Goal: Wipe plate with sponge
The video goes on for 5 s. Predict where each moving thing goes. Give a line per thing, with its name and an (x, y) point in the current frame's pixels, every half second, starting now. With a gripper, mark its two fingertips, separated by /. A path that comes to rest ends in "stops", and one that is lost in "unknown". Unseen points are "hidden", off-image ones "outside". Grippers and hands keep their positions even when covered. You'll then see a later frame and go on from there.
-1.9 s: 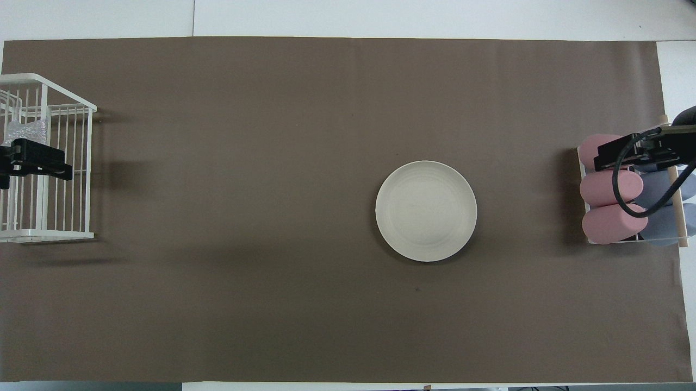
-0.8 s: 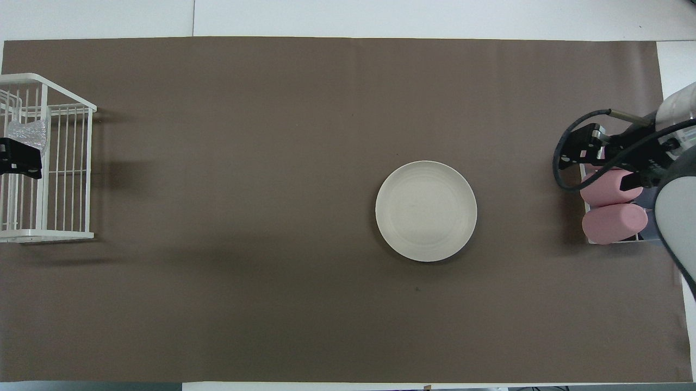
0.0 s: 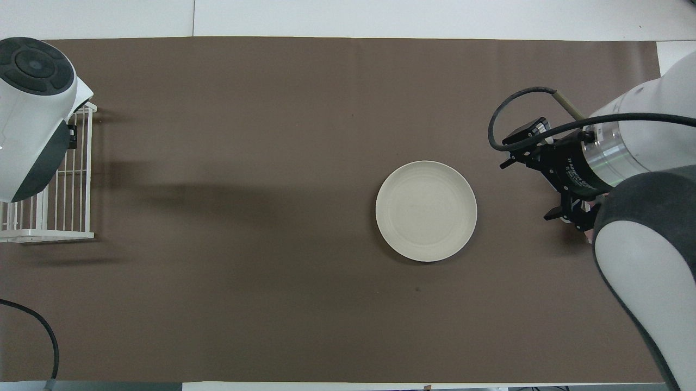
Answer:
silver mesh sponge: hidden hidden hidden hidden hidden (30, 177) (100, 200) (150, 223) (215, 251) (258, 256) (272, 258)
robot's left gripper: (44, 146)/outside (56, 141)/outside (59, 147)/(0, 142) (38, 147)/(18, 145) (17, 139)/(14, 139) (22, 170)/(19, 171) (84, 195)/(82, 197) (128, 223)/(128, 225) (200, 257)/(200, 258) (238, 262)/(238, 262) (254, 263)/(254, 263)
robot's right gripper: (546, 212)/(505, 165) (497, 212)/(470, 157) (432, 217)/(415, 159) (390, 204)/(377, 147) (386, 211)/(372, 151) (384, 221)/(369, 161) (384, 225)/(370, 165) (370, 239)/(359, 178) (337, 251)/(326, 191) (332, 273)/(320, 215) (316, 289)/(303, 232)

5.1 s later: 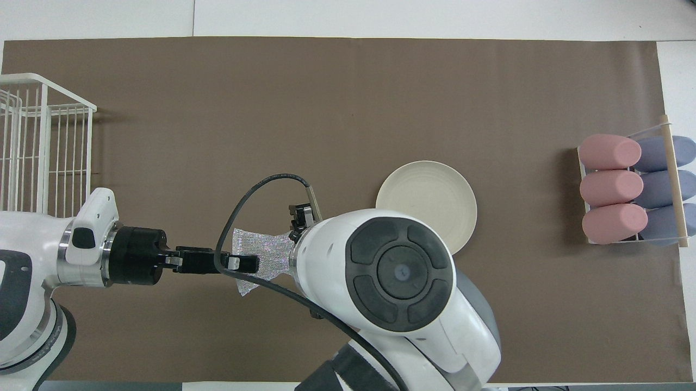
silver mesh sponge: (273, 258) (273, 258) (273, 261) (273, 266) (276, 267) (322, 235) (383, 202) (390, 215) (411, 211) (436, 209) (411, 220)
robot's left gripper: (254, 263)/(254, 263) (254, 263)/(254, 263) (254, 263)/(254, 263) (255, 265)/(255, 265) (255, 268)/(255, 267) (245, 271)/(245, 268) (229, 275)/(218, 272) (181, 250)/(160, 256) (159, 246)/(127, 252) (152, 240)/(120, 247) (152, 239)/(119, 246)
robot's right gripper: (310, 285)/(298, 229) (302, 288)/(294, 231) (284, 290)/(280, 234) (282, 270)/(281, 253) (284, 265)/(283, 259) (325, 234)/(324, 229) (391, 195)/(389, 190) (395, 210)/(393, 206) (421, 203)/(419, 200) (444, 197)/(442, 193) (413, 211)/(411, 207)

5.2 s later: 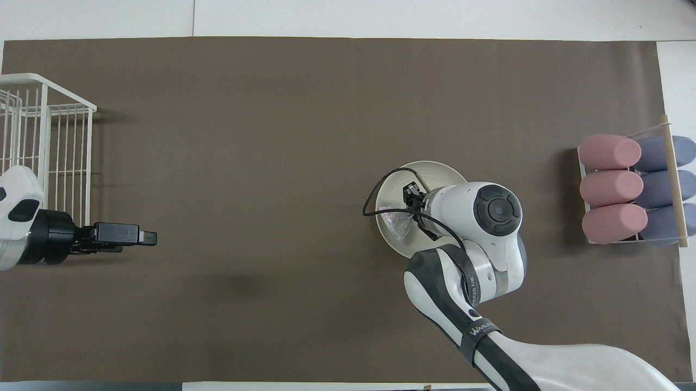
silver mesh sponge: (402, 224) (430, 213) (419, 218) (397, 225) (382, 229) (361, 234) (332, 240) (316, 241) stops
robot's left gripper: (152, 238)/(119, 245) (151, 236)/(118, 243) (151, 233)/(118, 240) (151, 232)/(118, 240) (148, 230)/(116, 239) (166, 219)/(146, 234) (211, 225)/(200, 240) (288, 242)/(269, 252) (295, 243)/(277, 245) (301, 237)/(296, 239) (301, 238)/(300, 238)
robot's right gripper: (410, 212)/(408, 209) (446, 197)/(444, 194) (429, 204)/(427, 201) (412, 212)/(410, 208) (402, 203)/(400, 198) (372, 236)/(370, 230) (329, 245)/(328, 239) (326, 242)/(326, 236) stops

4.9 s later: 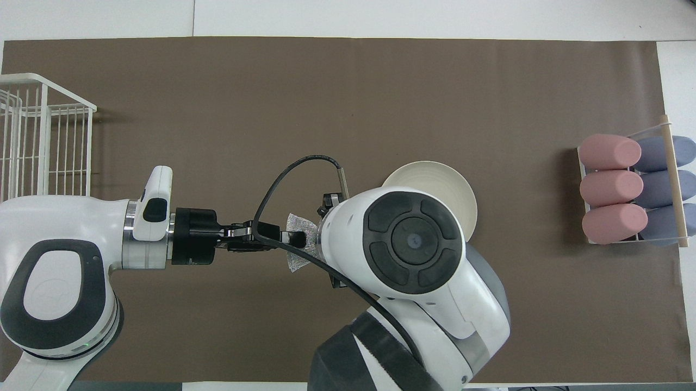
silver mesh sponge: (319, 241) (315, 238) (250, 226) (175, 232) (107, 227) (42, 221) hidden hidden hidden (13, 172) hidden
robot's left gripper: (301, 238)/(300, 238) (297, 235)/(296, 236) (230, 222)/(229, 223) (160, 230)/(158, 231) (101, 218)/(99, 218) (26, 210)/(23, 210) outside outside (27, 165)/(25, 165) (34, 162)/(28, 162) (61, 158)/(6, 154)
robot's right gripper: (328, 242)/(328, 236) (357, 252)/(345, 207) (492, 222)/(450, 182) (566, 217)/(514, 191) (608, 202)/(551, 191) (631, 182)/(574, 179) (659, 175)/(602, 177) (659, 165)/(601, 169) (654, 175)/(596, 178) stops

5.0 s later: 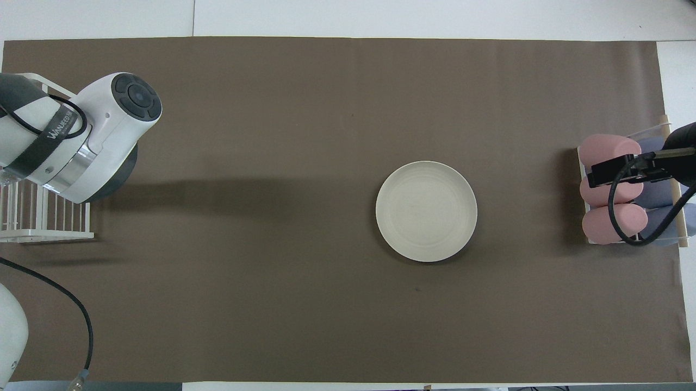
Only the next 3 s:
robot's left gripper: (60, 158)/(7, 154) (68, 155)/(6, 158) (63, 161)/outside (55, 195)/outside (61, 194)/(3, 207) (39, 182)/outside (62, 176)/(3, 189)

